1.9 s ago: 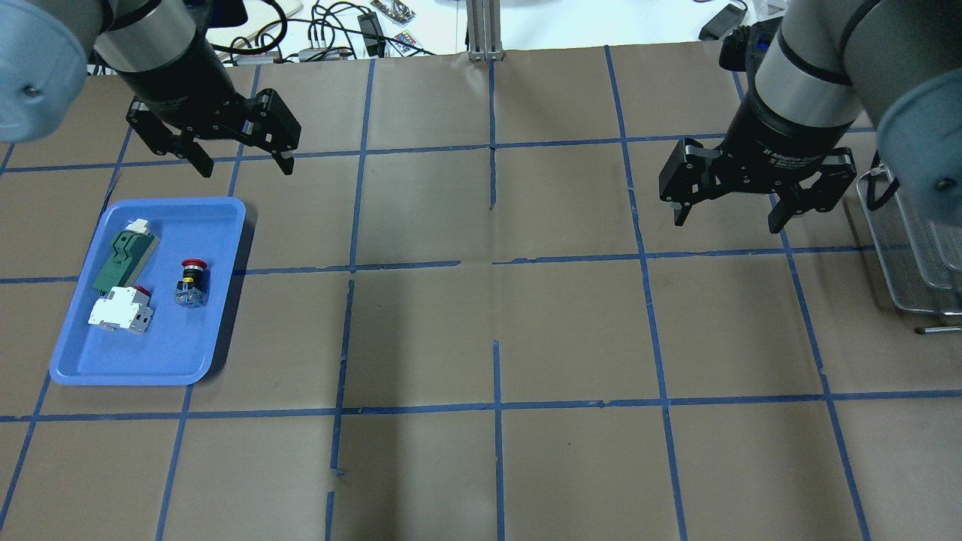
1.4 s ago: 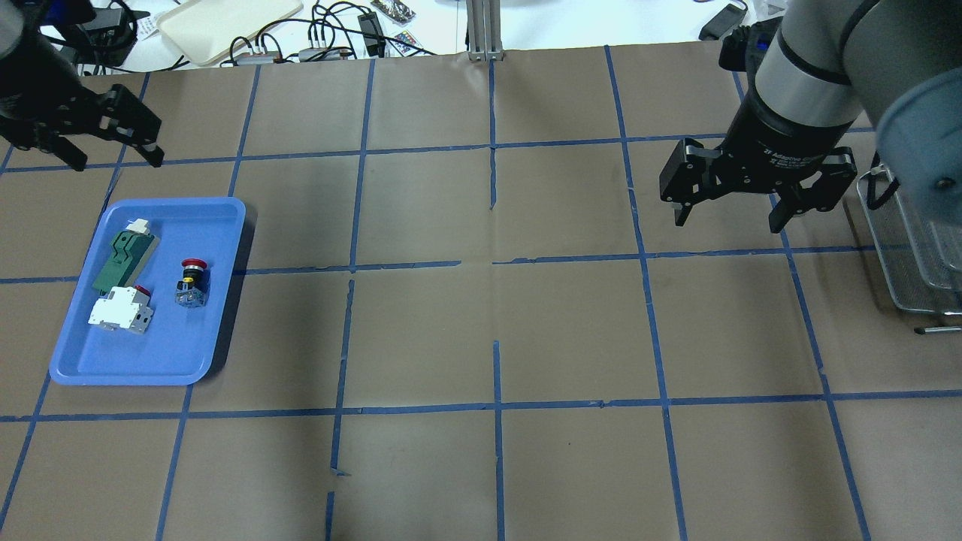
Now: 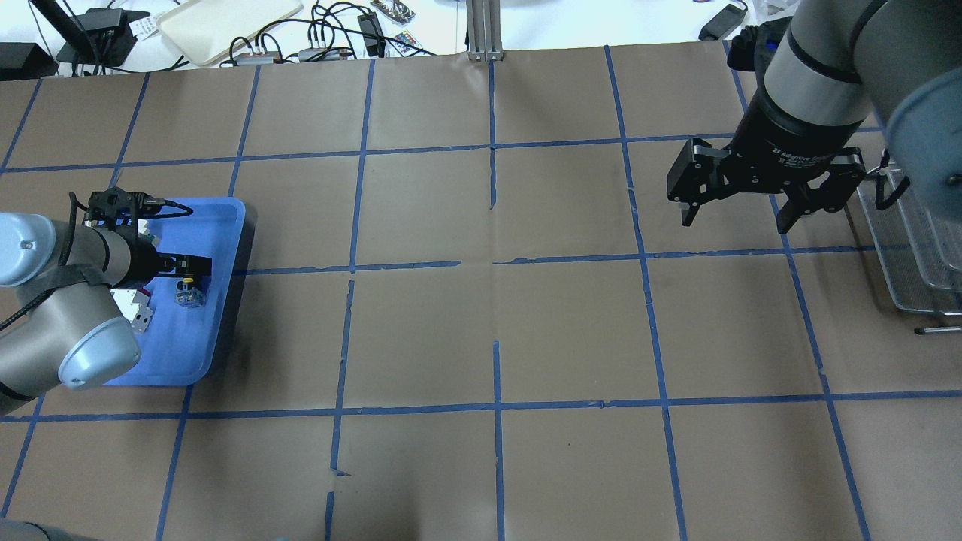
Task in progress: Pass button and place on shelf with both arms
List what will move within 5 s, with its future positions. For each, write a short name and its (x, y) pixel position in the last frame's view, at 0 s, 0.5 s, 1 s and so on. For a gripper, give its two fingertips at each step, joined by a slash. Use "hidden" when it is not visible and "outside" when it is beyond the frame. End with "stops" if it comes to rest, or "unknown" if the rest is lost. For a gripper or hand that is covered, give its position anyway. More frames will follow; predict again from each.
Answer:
red-capped push button: (191, 281) (191, 281) (188, 279) (185, 277) (182, 234) (226, 181) (325, 160) (413, 148) (490, 141) (532, 137) (550, 132)
robot's left gripper: (155, 267)/(207, 268) (154, 287)/(204, 285) (168, 298)/(208, 296) (177, 292)/(195, 292) (170, 249)/(188, 251) (212, 193)/(229, 201) (305, 169)/(318, 183) (403, 156)/(411, 174) (470, 146)/(476, 168) (515, 142)/(521, 166) (525, 138)/(530, 163)
robot's right gripper: (690, 219)/(778, 226) (690, 217)/(778, 224) (691, 218)/(778, 225) (691, 219)/(778, 226) (690, 216)/(777, 225) (725, 196)/(809, 226) (715, 165)/(777, 222) (662, 107)/(696, 186) (651, 77)/(664, 156) (658, 76)/(662, 150) (647, 75)/(649, 153)

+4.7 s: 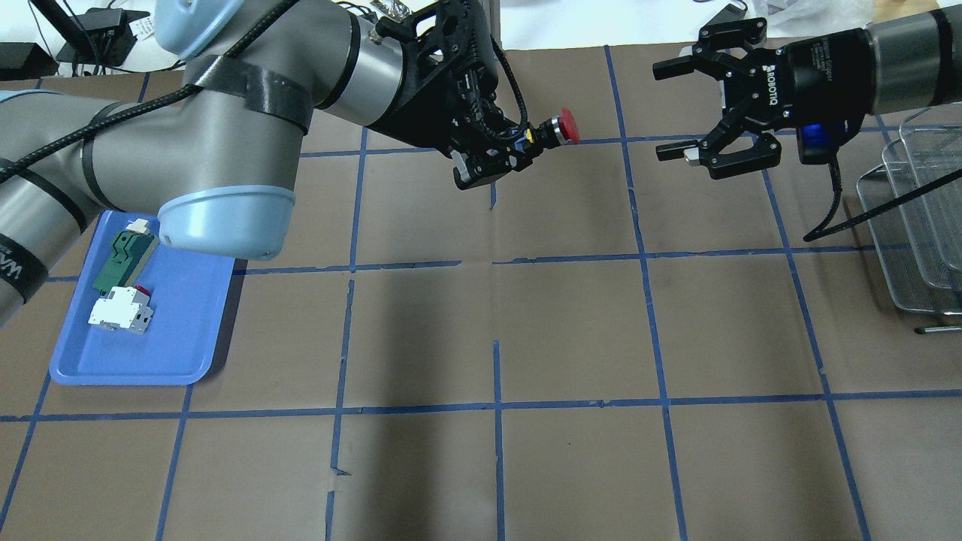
robot's left gripper: (521, 140)/(527, 164) (526, 138)/(532, 163) (526, 137)/(532, 163) (526, 138)/(532, 163) (526, 138)/(532, 163) (526, 138)/(532, 163) (526, 138)/(532, 163) (526, 137)/(532, 162) (527, 137)/(532, 162) (526, 135)/(533, 162) (512, 112)/(529, 182)
robot's right gripper: (654, 76)/(656, 151) (633, 75)/(636, 156) (603, 94)/(610, 175) (584, 108)/(592, 189) (581, 93)/(585, 168) (572, 92)/(575, 166) (556, 99)/(560, 172) (545, 110)/(549, 172) (540, 122)/(541, 156) (541, 123)/(542, 151) (547, 123)/(547, 149)

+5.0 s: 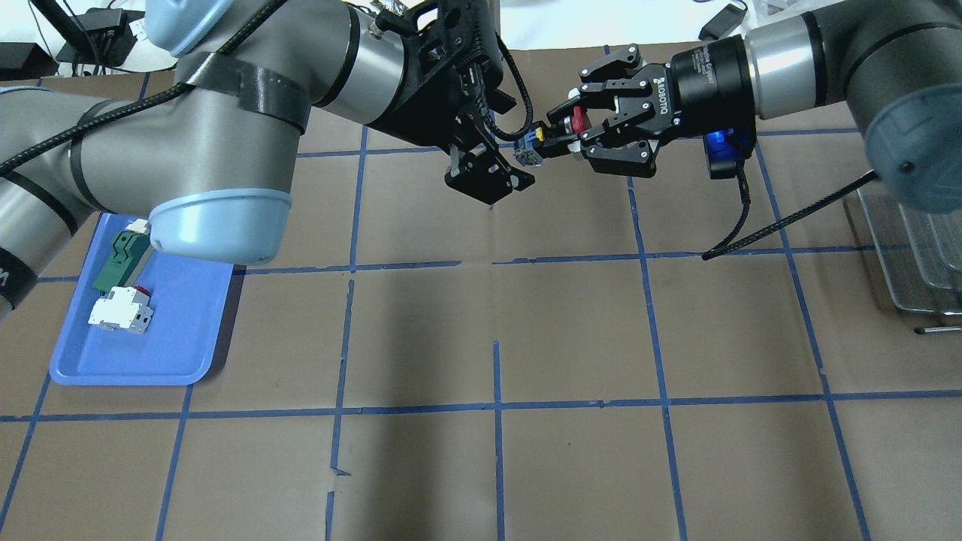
red-capped push button: (552, 135) (614, 130) (710, 137) (858, 147) hidden hidden hidden hidden hidden hidden hidden
robot's left gripper: (513, 113)/(529, 182) (464, 135)/(482, 199) (352, 152)/(378, 207) (254, 154)/(296, 199) (205, 159)/(264, 188) (190, 172)/(258, 183) (190, 174)/(259, 182) (188, 173)/(258, 182) (188, 173)/(258, 181) (187, 175)/(259, 179) (198, 179)/(272, 173)
robot's right gripper: (547, 123)/(547, 149) (608, 118)/(609, 144) (698, 134)/(710, 160) (839, 150)/(863, 165) outside outside outside outside outside (846, 170)/(928, 190) (728, 218)/(812, 230)

